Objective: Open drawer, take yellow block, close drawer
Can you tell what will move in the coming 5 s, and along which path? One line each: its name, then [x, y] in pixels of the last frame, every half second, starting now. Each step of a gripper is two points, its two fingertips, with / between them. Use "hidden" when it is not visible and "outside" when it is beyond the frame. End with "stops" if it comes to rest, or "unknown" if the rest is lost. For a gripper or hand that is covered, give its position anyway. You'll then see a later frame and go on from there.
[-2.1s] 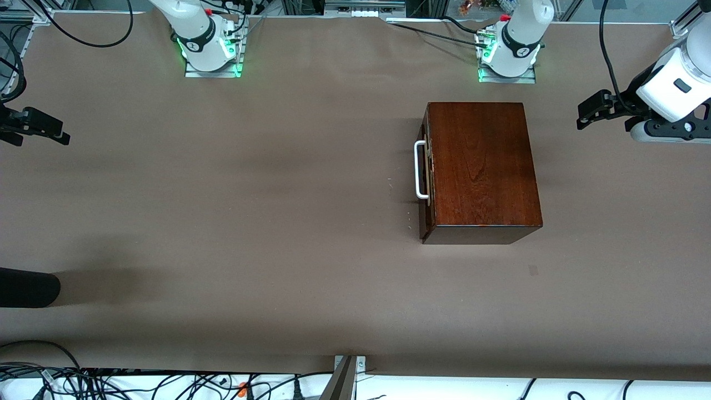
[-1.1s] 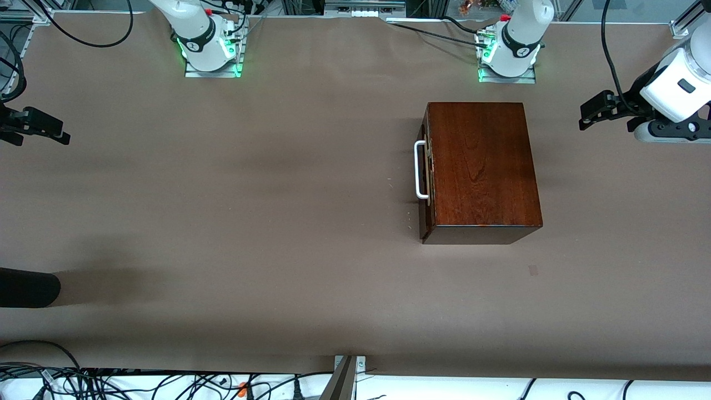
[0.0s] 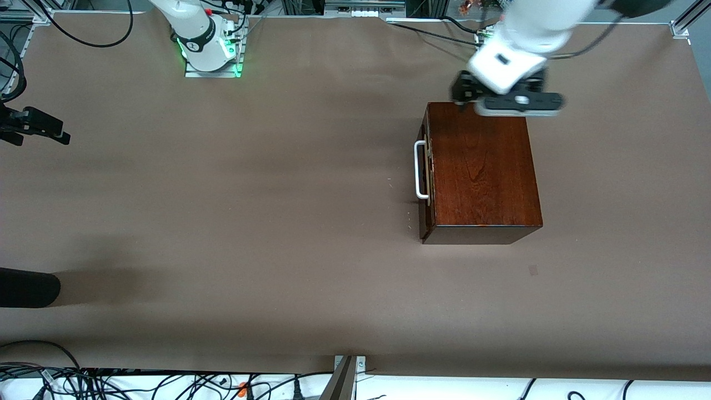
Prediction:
wooden drawer with white handle: [471, 171] [471, 171] [471, 171] [471, 171] [471, 171] [471, 171] [471, 171] [468, 171] [457, 171] [449, 171] [440, 171]
robot's left gripper: [460, 108]/[504, 109] [392, 112]/[431, 111] [381, 144]/[415, 142] [382, 155]/[414, 155] [388, 166]/[419, 164] [390, 171]/[420, 169] [388, 174]/[418, 170] [384, 174]/[414, 170] [374, 173]/[404, 170] [365, 172]/[395, 170] [354, 172]/[384, 169]

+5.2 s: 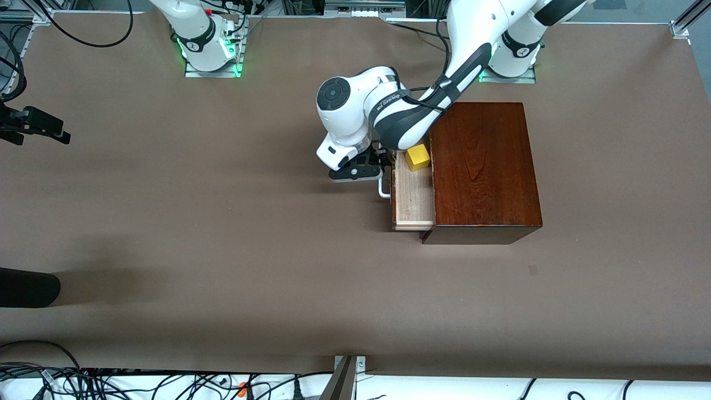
wooden drawer with white handle: [435, 171] [426, 171] [416, 171] stops
yellow block: [418, 158] [408, 158] [398, 158] [392, 158] stops
robot's left gripper: [351, 172]/[381, 169] [340, 170]/[370, 168] [331, 169]/[361, 167] [317, 166]/[349, 164] [358, 149]/[396, 147] [478, 154]/[520, 153] [546, 169]/[587, 169] [574, 179]/[615, 181] [584, 153]/[631, 155] [580, 137]/[627, 140] [580, 137]/[627, 140]
robot's right gripper: [23, 140]/[67, 140] [23, 140]/[67, 140] [24, 140]/[67, 139] [25, 139]/[68, 139] [28, 140]/[72, 139] [94, 148]/[133, 149] [208, 148]/[243, 162] [309, 140]/[334, 165] [369, 143]/[386, 170] [380, 145]/[396, 171] [383, 146]/[398, 171]

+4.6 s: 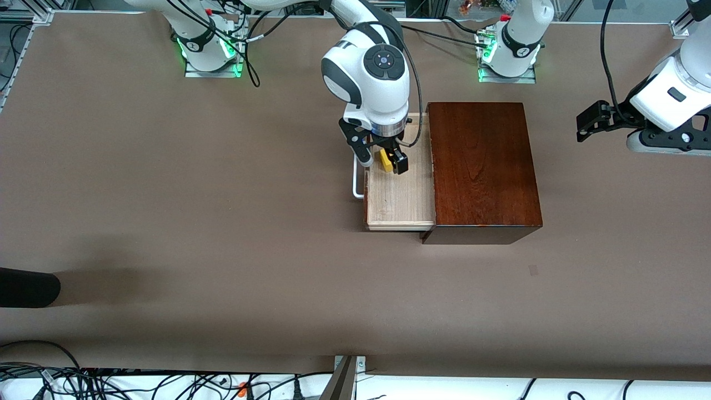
yellow block: [391, 158] [390, 160] [390, 160] [390, 160] [352, 161] [278, 184] [205, 203] [188, 209] [194, 208] stops
robot's left gripper: [580, 137]/[628, 140] [580, 137]/[627, 140] [580, 138]/[627, 141] [587, 139]/[633, 141] [586, 139]/[633, 141] [538, 134]/[583, 142] [459, 115]/[498, 133] [376, 100]/[395, 134] [350, 112]/[345, 144] [352, 136]/[343, 165] [361, 149]/[352, 178]
robot's right gripper: [381, 145]/[397, 171] [384, 146]/[399, 172] [385, 149]/[397, 170] [388, 153]/[397, 168] [352, 147]/[365, 163] [269, 178]/[288, 189] [187, 204]/[207, 206] [177, 211]/[195, 210] [181, 210]/[201, 209] [169, 210]/[199, 208] [110, 199]/[147, 197]

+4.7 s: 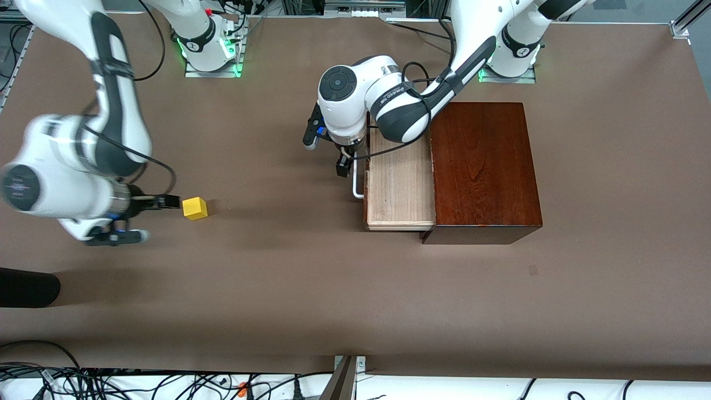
wooden drawer with white handle: [410, 171] [415, 171] [421, 171] [427, 171] [449, 171] [469, 171] stops
robot's left gripper: [356, 144]/[347, 172] [363, 150]/[355, 179] [366, 148]/[360, 178] [380, 150]/[376, 180] [403, 151]/[400, 182] [422, 153]/[422, 184] [425, 153]/[426, 185] [418, 153]/[423, 184] [385, 139]/[404, 166] [415, 133]/[453, 151] [497, 147]/[543, 156]
robot's right gripper: [143, 207]/[176, 205] [83, 184]/[122, 183] [50, 166]/[94, 165] [49, 155]/[91, 153] [35, 137]/[78, 136] stops

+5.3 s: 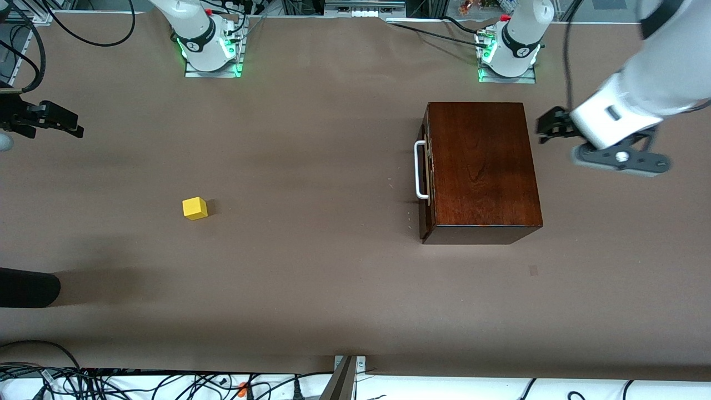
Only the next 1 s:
robot's left gripper: [544, 139]/[592, 146] [584, 127]/[631, 135] [582, 119]/[628, 123]

